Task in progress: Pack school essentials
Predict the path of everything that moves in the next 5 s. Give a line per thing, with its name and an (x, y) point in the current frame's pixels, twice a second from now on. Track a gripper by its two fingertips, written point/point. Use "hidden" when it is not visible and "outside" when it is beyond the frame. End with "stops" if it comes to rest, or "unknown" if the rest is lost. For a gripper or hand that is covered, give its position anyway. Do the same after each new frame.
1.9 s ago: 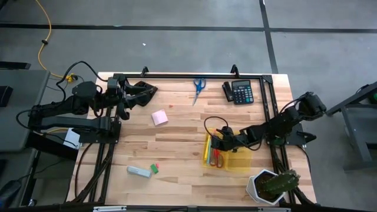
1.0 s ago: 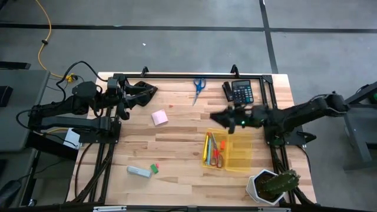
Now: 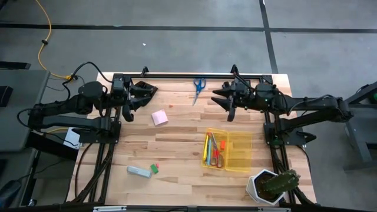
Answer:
blue-handled scissors: (199, 89) (199, 89) (199, 89) (199, 89) (201, 90) (199, 88) (193, 84) (207, 104) (207, 104) (211, 123) (214, 143)
robot's right gripper: (211, 98)/(212, 92) (206, 85)/(209, 84) (205, 80)/(210, 80) (204, 82)/(209, 82) (207, 87)/(209, 87) (206, 84)/(206, 84) (192, 71)/(192, 71) (207, 90)/(207, 90) (207, 92)/(207, 92) (211, 116)/(211, 116) (219, 134)/(219, 134)

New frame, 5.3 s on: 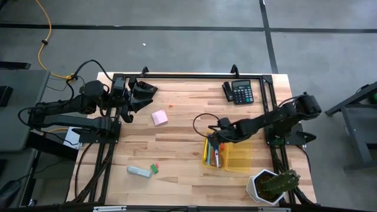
robot's left gripper: (154, 94)/(153, 100) (154, 94)/(153, 100) (154, 94)/(153, 100) (154, 94)/(153, 100) (154, 94)/(153, 100) (154, 94)/(153, 100) (154, 94)/(153, 100) (158, 96)/(158, 102) (166, 119)/(165, 126) (161, 155)/(156, 161) (161, 161)/(156, 167)
robot's right gripper: (218, 136)/(218, 136) (218, 135)/(220, 135) (211, 141)/(212, 139) (216, 161)/(216, 161) (220, 156)/(220, 156) (207, 121)/(207, 121) (209, 108)/(209, 108) stops

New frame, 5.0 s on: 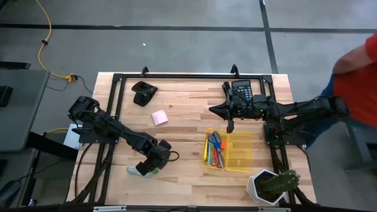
small pink eraser: hidden hidden hidden hidden hidden (162, 100) (163, 101) (166, 101) (169, 101) (173, 102) (176, 103)
robot's left gripper: (161, 161)/(156, 167) (162, 161)/(156, 167) (162, 161)/(158, 165) (162, 162)/(161, 164) (160, 159)/(159, 160) (165, 115)/(165, 117) (164, 101)/(163, 103) (164, 101)/(164, 103) (175, 102)/(175, 103) stops
robot's right gripper: (209, 109)/(209, 109) (208, 108)/(209, 108) (208, 108)/(208, 108) (209, 106)/(209, 106) (209, 107)/(209, 107) (208, 107)/(208, 107) (208, 107)/(208, 107) (206, 107)/(206, 107) (183, 111)/(184, 103) (174, 109)/(175, 99) (174, 106)/(175, 101)

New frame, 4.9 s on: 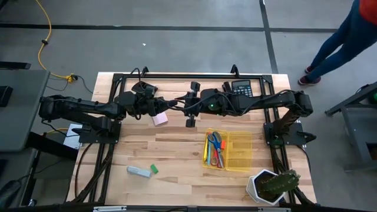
small pink eraser: (176, 102) (176, 103) (176, 103) (175, 102) (181, 101) (196, 102) (211, 103) hidden hidden hidden hidden
robot's left gripper: (178, 103)/(177, 103) (178, 103)/(177, 103) (178, 103)/(177, 104) (178, 102)/(177, 103) (175, 95)/(174, 97) (161, 84)/(160, 88) (155, 95)/(156, 100) (160, 101)/(161, 107) stops
robot's right gripper: (174, 107)/(175, 100) (175, 106)/(175, 103) (175, 106)/(175, 103) (175, 106)/(175, 103) (175, 104)/(175, 103) (191, 98)/(191, 98) (210, 104)/(210, 104) (212, 111)/(212, 111) (214, 150)/(214, 150) (212, 153)/(212, 152) (209, 144)/(209, 137)

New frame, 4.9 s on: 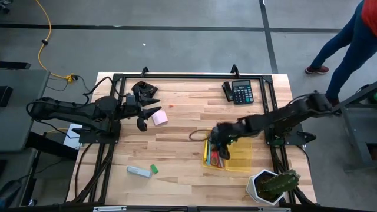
robot's left gripper: (161, 101)/(161, 107) (160, 100)/(161, 106) (160, 101)/(161, 106) (163, 91)/(166, 96) (171, 100)/(172, 104) (170, 104)/(171, 108) (170, 104)/(171, 108) (171, 104)/(171, 104) (181, 95)/(181, 95) (174, 104)/(174, 104) (179, 104)/(179, 104)
robot's right gripper: (211, 151)/(211, 145) (206, 111)/(207, 103) (205, 110)/(206, 102) (205, 109)/(206, 100) (205, 109)/(206, 101) (205, 108)/(206, 101) (205, 107)/(207, 99) (205, 107)/(207, 99) (205, 109)/(206, 101) (205, 110)/(206, 102) (192, 112)/(194, 103)

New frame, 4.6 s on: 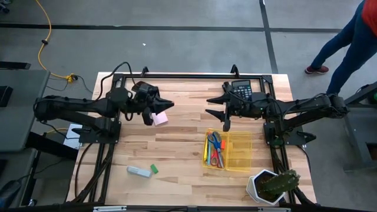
small orange eraser: (174, 102) (178, 104) (183, 106) (185, 105) (184, 104) (184, 104) (185, 104) (185, 104) (186, 104) (189, 100) (205, 100)
robot's left gripper: (174, 103)/(174, 103) (182, 106)/(182, 106) (185, 108)/(185, 108) (185, 105)/(185, 105) (185, 107)/(185, 107) (184, 105)/(184, 105) (185, 105)/(185, 105) (185, 106)/(185, 106) (186, 104)/(185, 104) (184, 96)/(184, 97) (167, 89)/(166, 93)
robot's right gripper: (205, 110)/(206, 101) (188, 110)/(190, 101) (181, 110)/(182, 101) (181, 107)/(182, 104) (180, 112)/(183, 101) (181, 114)/(183, 102) (182, 109)/(183, 103) (183, 108)/(183, 104) (183, 107)/(183, 104) (187, 102)/(188, 101) (207, 101)/(208, 100)

